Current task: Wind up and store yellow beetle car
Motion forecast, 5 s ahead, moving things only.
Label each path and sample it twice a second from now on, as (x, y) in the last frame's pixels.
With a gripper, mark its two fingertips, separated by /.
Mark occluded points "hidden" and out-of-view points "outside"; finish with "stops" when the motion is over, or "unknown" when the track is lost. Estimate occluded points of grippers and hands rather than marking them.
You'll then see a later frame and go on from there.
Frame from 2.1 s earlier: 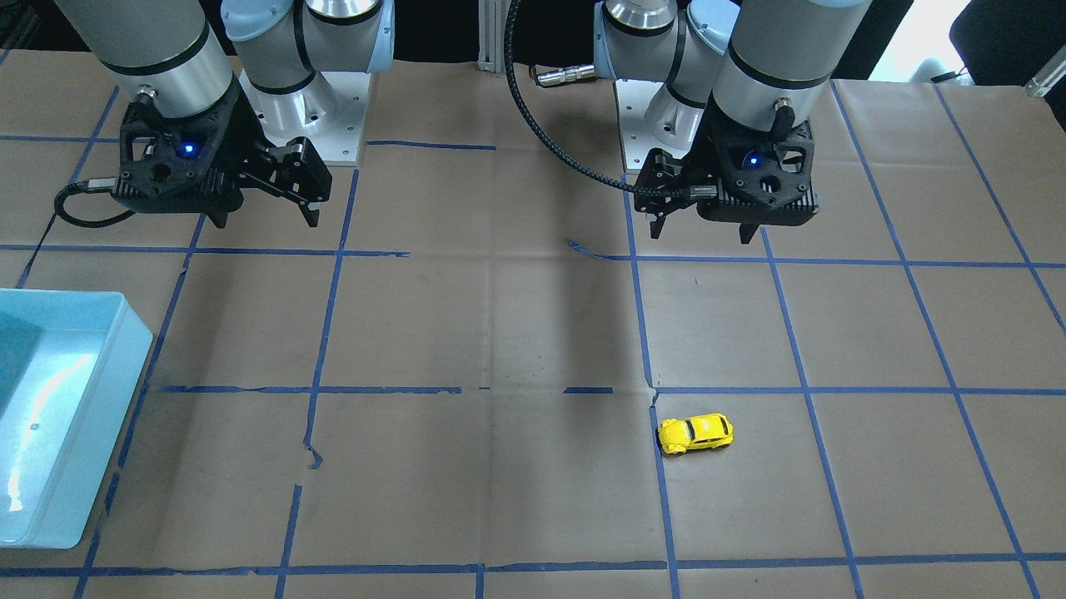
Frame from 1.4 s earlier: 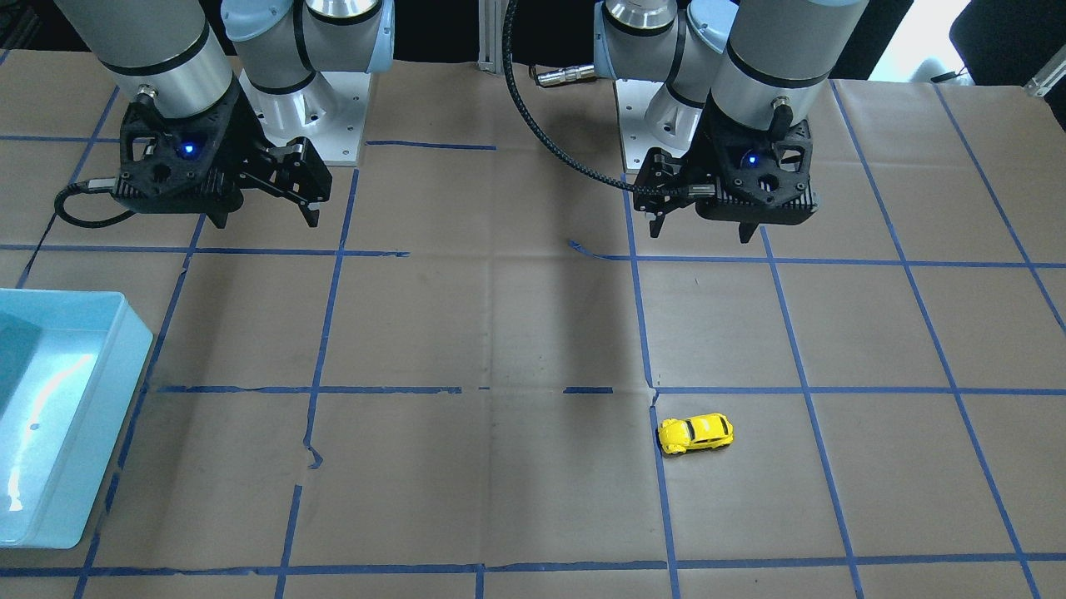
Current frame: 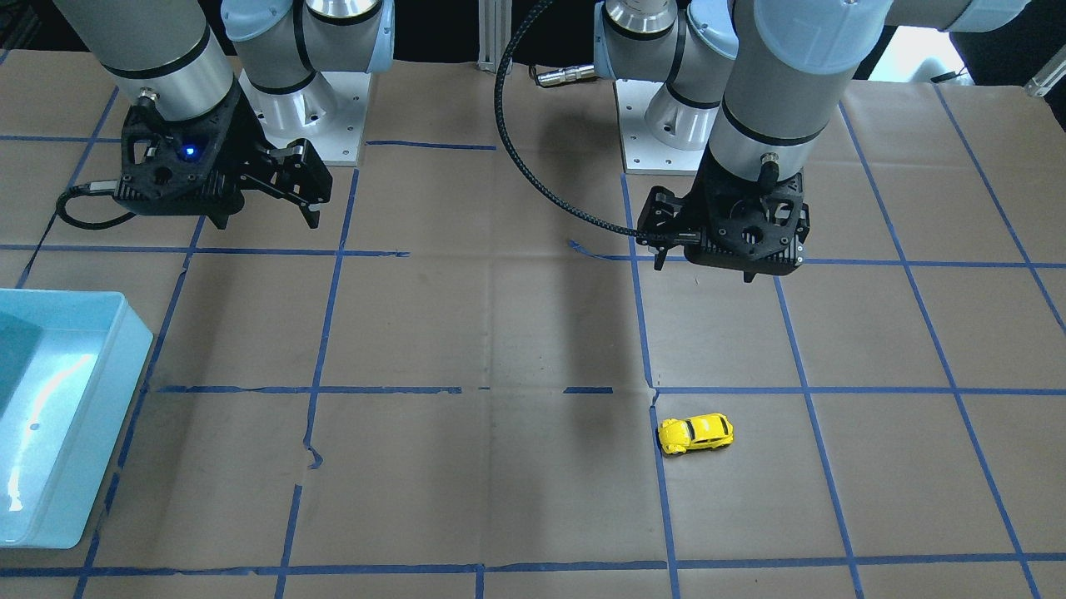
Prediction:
robot's left gripper: (742, 278)/(661, 266) (731, 341)/(656, 307) (731, 398)/(670, 349) (716, 444)/(682, 381) (713, 467)/(695, 404) (712, 464)/(697, 404) (708, 460)/(695, 404) (703, 450)/(695, 415) (701, 447)/(695, 421) stops

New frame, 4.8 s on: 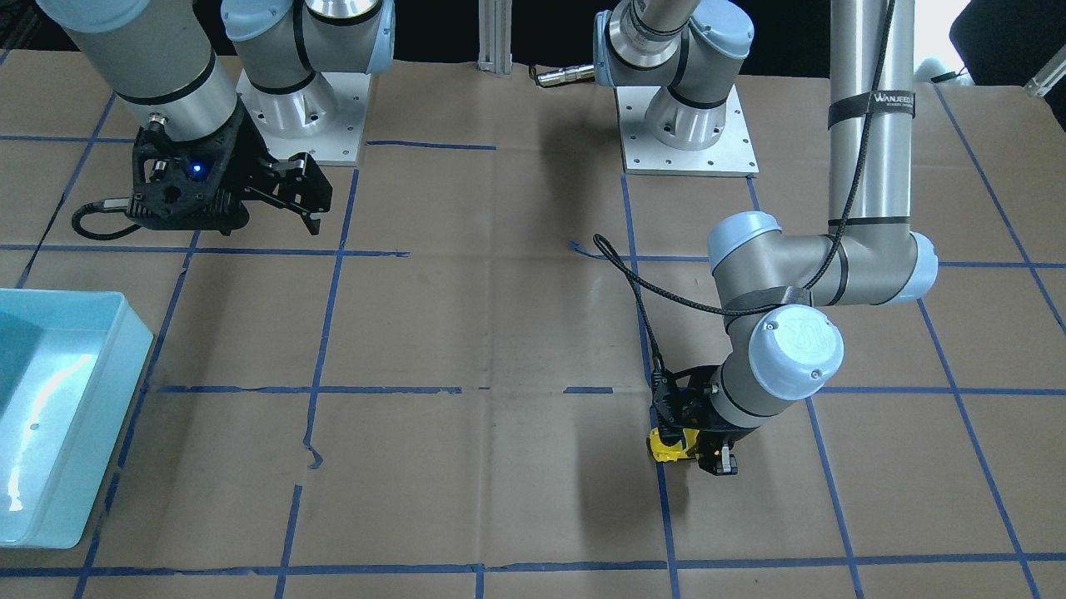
yellow beetle toy car: (686, 441) (696, 442) (705, 443) (715, 444) (719, 444) (709, 446) (694, 447) (679, 449) (577, 455) (487, 459) (479, 460)
robot's left gripper: (693, 451)/(688, 425) (698, 450)/(693, 424) (708, 454)/(703, 428) (722, 456)/(718, 430) (725, 456)/(721, 430) (737, 456)/(732, 430) (738, 457)/(732, 429) (734, 468)/(718, 406) (723, 409)/(674, 354) (750, 340)/(673, 317) (732, 298)/(654, 291)

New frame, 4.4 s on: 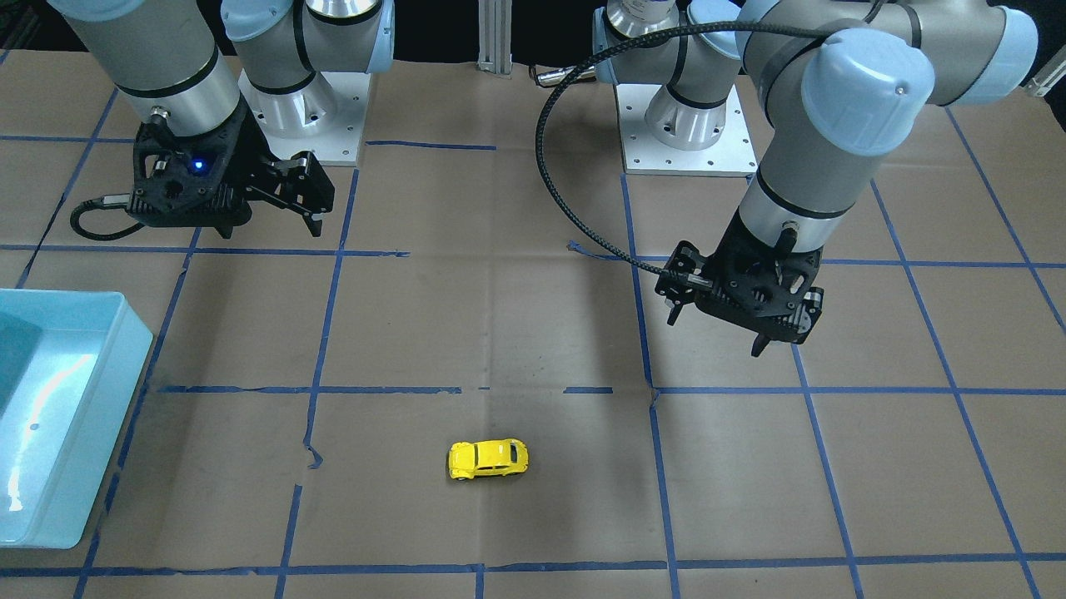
yellow beetle toy car: (488, 459) (480, 460) (473, 460) (466, 461) (466, 461) (466, 461) (466, 461) (466, 461) (466, 461) (454, 459) (392, 449)
robot's left gripper: (748, 351)/(674, 321) (735, 301)/(656, 293) (730, 293)/(651, 287) (732, 280)/(654, 274) (737, 245)/(659, 239) (745, 243)/(668, 238) stops
robot's right gripper: (316, 230)/(235, 232) (311, 224)/(228, 238) (295, 211)/(220, 254) (325, 214)/(274, 271) (372, 259)/(339, 322) (441, 334)/(425, 400) (474, 377)/(467, 441) (478, 409)/(472, 470) (480, 421)/(474, 481) (477, 433)/(472, 476) (456, 433)/(451, 465)

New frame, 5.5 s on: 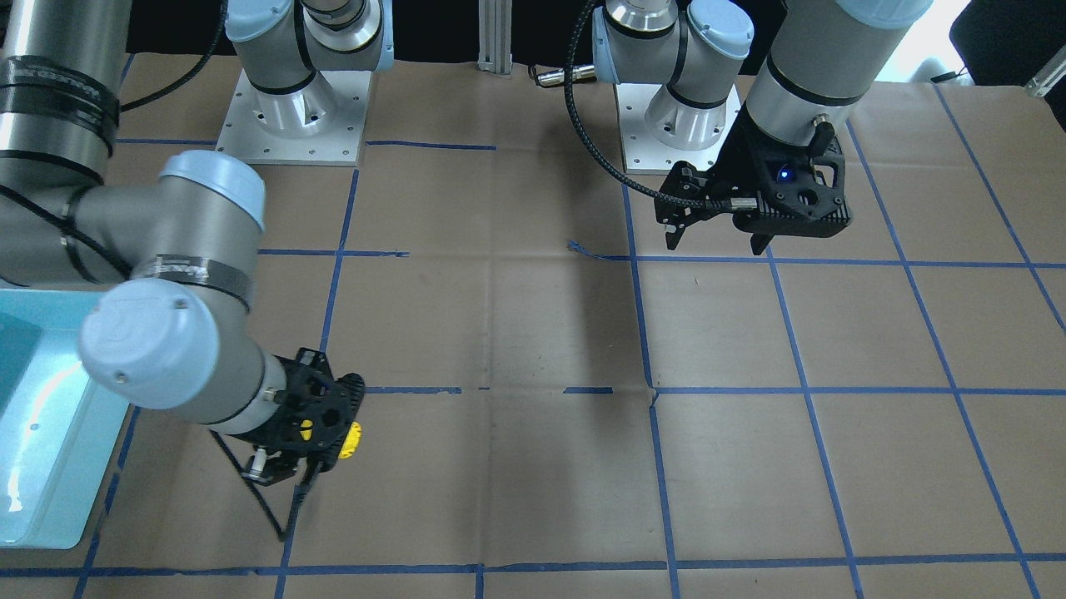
yellow beetle toy car: (325, 438) (246, 428) (176, 400) (91, 351) (27, 330) (8, 375) (10, 397) (26, 405) (42, 412) (45, 407) (48, 403)
robot's right gripper: (337, 413)/(322, 449) (222, 408)/(198, 444) (195, 377)/(159, 407) (139, 318)/(94, 331) (52, 324)/(13, 322) (9, 397)/outside outside (22, 413)/outside (32, 423)/outside (11, 418)/outside (48, 369)/outside

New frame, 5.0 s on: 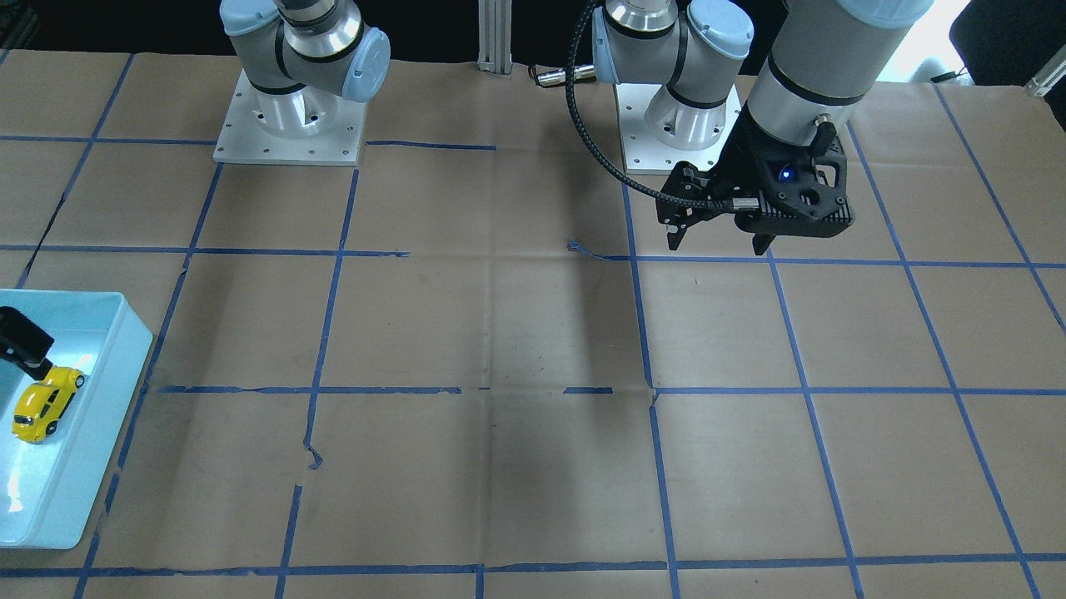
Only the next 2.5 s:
robot's right gripper: (42, 374)/outside (160, 311)/(72, 306) (237, 262)/(152, 258) (285, 241)/(201, 236) (291, 242)/(208, 238) (290, 247)/(208, 242)

